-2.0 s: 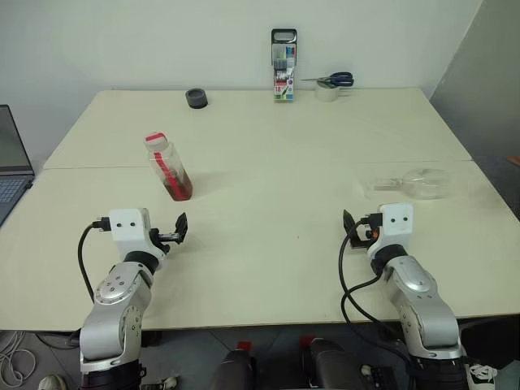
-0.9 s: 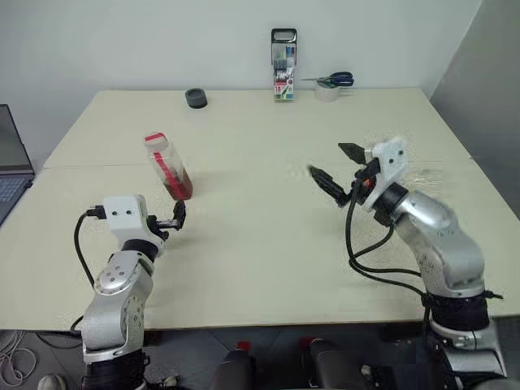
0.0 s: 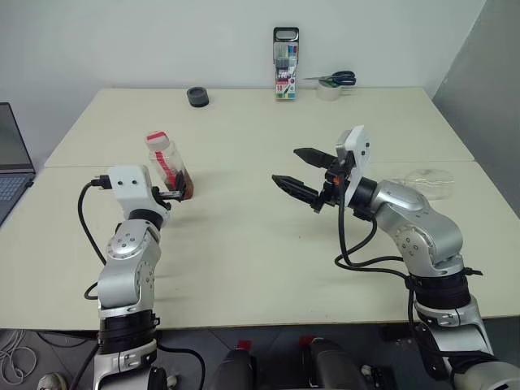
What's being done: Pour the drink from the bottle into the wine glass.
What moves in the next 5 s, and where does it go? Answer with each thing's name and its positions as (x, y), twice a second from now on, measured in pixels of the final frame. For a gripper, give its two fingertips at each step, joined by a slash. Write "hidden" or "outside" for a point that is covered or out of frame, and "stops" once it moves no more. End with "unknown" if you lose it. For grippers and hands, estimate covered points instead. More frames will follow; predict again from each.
clear plastic bottle with red tape: (170, 168) (170, 168) (170, 168) (173, 167) (207, 173) (280, 192) (285, 186) (286, 182) (284, 182) (286, 190) (292, 199)
white bottle cap with red stripe: (156, 141) (156, 141) (156, 141) (160, 139) (200, 145) (283, 164) (289, 157) (288, 151) (286, 150) (289, 156) (295, 164)
left gripper: (136, 171)/(181, 171) (145, 154)/(187, 153) (148, 152)/(189, 150) (154, 150)/(180, 147) (195, 152)/(218, 157) (285, 166)/(299, 185) (286, 162)/(301, 181) (285, 159)/(301, 178) (286, 158)/(300, 176) (294, 165)/(305, 186) (305, 175)/(312, 198)
right gripper: (271, 175)/(293, 150) (272, 171)/(295, 145) (273, 169)/(297, 143) (272, 167)/(297, 142) (270, 158)/(296, 132) (269, 152)/(296, 130) (270, 155)/(301, 135) (268, 153)/(298, 134) (270, 150)/(286, 137) (277, 165)/(286, 141) (284, 180)/(294, 146)

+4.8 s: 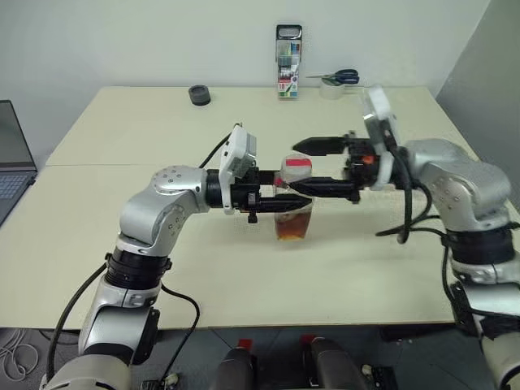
clear plastic bottle with red tape: (293, 201) (291, 197) (289, 194) (287, 194) (285, 202) (289, 193) (292, 185) (294, 182) (293, 190) (297, 191) (298, 188)
white bottle cap with red stripe: (297, 166) (293, 162) (290, 159) (288, 161) (288, 172) (291, 161) (295, 151) (298, 148) (296, 157) (299, 158) (300, 155)
left gripper: (307, 177)/(313, 201) (301, 172)/(310, 194) (296, 168)/(307, 189) (294, 169)/(305, 191) (297, 180)/(305, 203) (297, 169)/(308, 191) (297, 160)/(309, 182) (298, 158)/(312, 179) (301, 168)/(311, 190) (306, 169)/(315, 192) (306, 165)/(317, 187)
right gripper: (288, 184)/(292, 147) (279, 174)/(297, 144) (271, 164)/(299, 143) (273, 160)/(288, 147) (276, 177)/(284, 158) (282, 176)/(296, 147) (278, 163)/(301, 133) (273, 149)/(292, 130) (275, 165)/(280, 146) (287, 176)/(294, 145) (288, 168)/(305, 133)

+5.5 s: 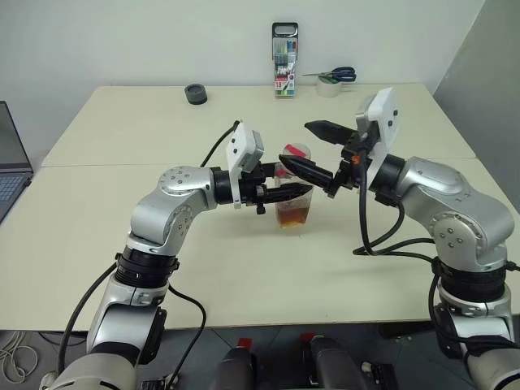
white bottle cap with red stripe: (297, 154) (296, 154) (296, 153) (297, 150) (297, 146) (299, 148) (301, 150) (301, 151) (301, 151) (313, 135) (354, 138)
right gripper: (279, 156)/(304, 124) (284, 163)/(306, 132) (282, 162)/(300, 139) (280, 158)/(296, 139) (279, 153)/(295, 133) (278, 155)/(297, 131) (277, 157)/(298, 129) (279, 158)/(297, 129) (282, 156)/(291, 132) (297, 138)/(302, 119) (339, 136)/(350, 125)

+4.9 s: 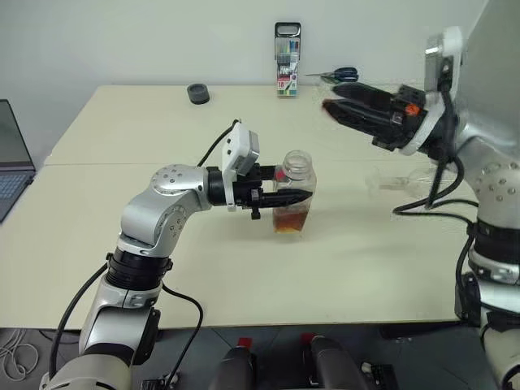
clear plastic bottle with red tape: (293, 193) (291, 184) (281, 173) (227, 145) (179, 147) (170, 164) (170, 167) (171, 167) (169, 167) (164, 169) (162, 169)
white bottle cap with red stripe: (338, 103) (375, 216) (359, 229) (362, 230) (363, 230) (361, 230) (361, 230) (361, 230) (360, 230) (358, 229) (355, 228)
clear wine glass: (415, 182) (413, 181) (409, 180) (412, 181) (415, 182) (414, 182) (413, 182) (413, 182) (411, 181) (408, 180) (404, 179)
left gripper: (305, 170)/(314, 193) (299, 161)/(310, 184) (287, 150)/(300, 170) (223, 126)/(244, 135) (165, 130)/(190, 131) (150, 146)/(182, 147) (150, 168)/(185, 172) (187, 187)/(214, 206) (232, 191)/(251, 219) (257, 188)/(271, 220) (261, 187)/(274, 219)
right gripper: (323, 103)/(331, 89) (359, 208)/(382, 204) (331, 202)/(362, 191) (296, 188)/(319, 160) (271, 196)/(288, 161) (269, 191)/(287, 156) (275, 196)/(295, 163) (322, 199)/(346, 184) (370, 186)/(387, 198) (389, 169)/(394, 196) (384, 162)/(388, 183)

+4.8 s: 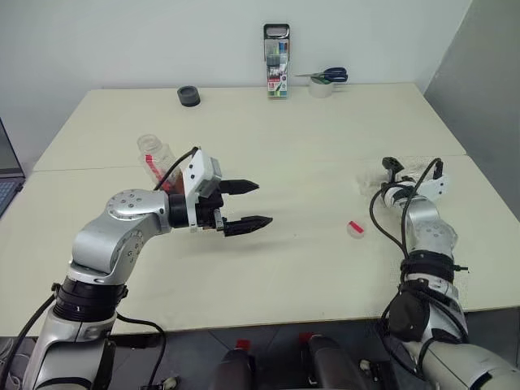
clear plastic bottle with red tape: (162, 169) (160, 170) (162, 169) (162, 169) (151, 175) (154, 172) (154, 171) (154, 171) (156, 171) (159, 170) (161, 170)
white bottle cap with red stripe: (356, 228) (354, 228) (355, 228) (355, 228) hidden (349, 229) (349, 229) (349, 229) (352, 231) (361, 235) (364, 237)
clear wine glass: (405, 180) (403, 179) (373, 153) (365, 172) (342, 168) (277, 159) (265, 160) (267, 163) (269, 164) (272, 164) (273, 164)
left gripper: (260, 187)/(273, 219) (262, 186)/(275, 219) (261, 188)/(274, 221) (252, 197)/(266, 227) (240, 193)/(259, 222) (187, 204)/(220, 220) (174, 208)/(210, 220) (170, 204)/(207, 216) (156, 197)/(193, 205) (136, 190)/(174, 194) (132, 179)/(170, 181)
right gripper: (385, 159)/(390, 186) (382, 166)/(386, 178) (354, 160)/(365, 159) (345, 178)/(357, 178) (327, 176)/(338, 175) (267, 171)/(277, 168) (253, 171)/(268, 168) (251, 186)/(273, 176) (257, 202)/(281, 184) (273, 216)/(290, 185) (278, 222)/(293, 187)

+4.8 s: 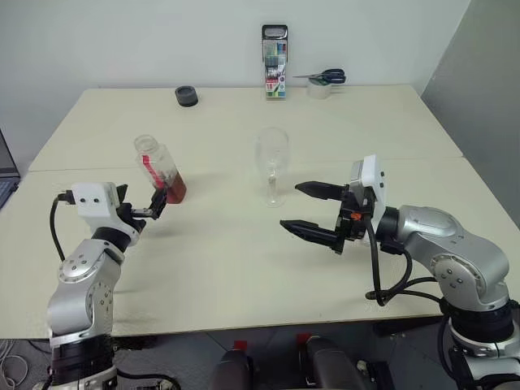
clear plastic bottle with red tape: (161, 170) (161, 170) (161, 170) (166, 152) (210, 115) (221, 109) (232, 104) (238, 101) (239, 95) (237, 89) (236, 88)
white bottle cap with red stripe: (364, 237) hidden hidden (360, 231) stops
left gripper: (128, 184)/(166, 186) (137, 171)/(176, 174) (148, 163)/(179, 168) (157, 148)/(183, 151) (206, 103)/(229, 119) (225, 94)/(235, 118) (237, 87)/(237, 115) (244, 85)/(236, 112) (248, 80)/(235, 106) (248, 74)/(233, 101) (247, 72)/(232, 99)
right gripper: (279, 221)/(294, 187) (275, 224)/(291, 186) (273, 221)/(290, 183) (280, 194)/(305, 161) (284, 173)/(313, 146) (280, 167)/(309, 140) (278, 164)/(308, 136) stops

